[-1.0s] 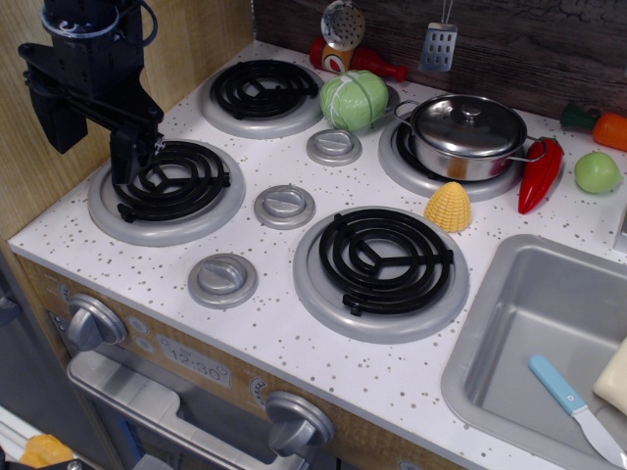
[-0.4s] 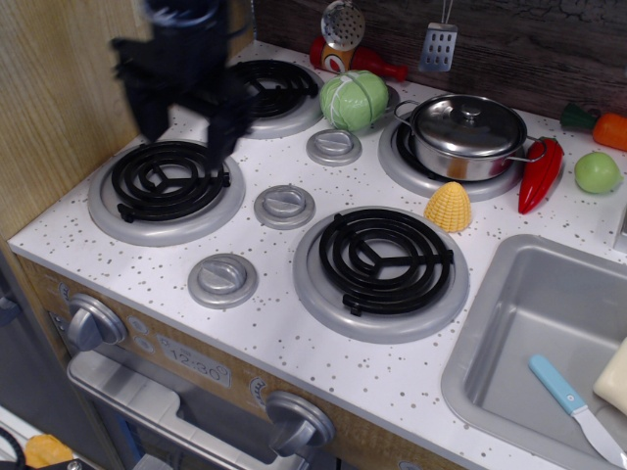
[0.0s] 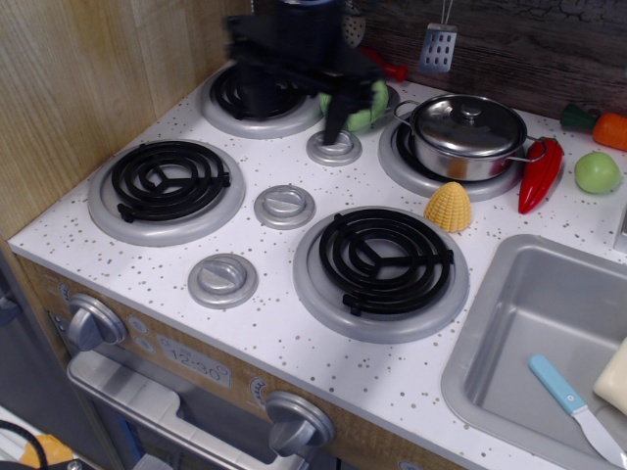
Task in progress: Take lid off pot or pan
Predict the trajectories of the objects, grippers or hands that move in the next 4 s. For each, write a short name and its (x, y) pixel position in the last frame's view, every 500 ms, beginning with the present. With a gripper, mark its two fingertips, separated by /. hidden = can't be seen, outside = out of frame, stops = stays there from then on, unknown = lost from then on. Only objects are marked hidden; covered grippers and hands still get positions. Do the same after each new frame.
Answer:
steel pot lid: (468, 124) (468, 124) (468, 124) (468, 124) (468, 124) (466, 125) (463, 122) (463, 110) (395, 160)
steel pot with handles: (468, 140) (468, 140) (468, 140) (468, 140) (468, 140) (466, 140) (466, 146) (474, 153) (475, 155)
black robot gripper: (259, 115)/(330, 143) (367, 117)/(436, 142) (421, 118)/(487, 141) (432, 119)/(496, 138) (444, 106)/(500, 120) (455, 118)/(478, 122) (452, 114)/(475, 120) (453, 99)/(475, 106) (383, 149)/(411, 155)

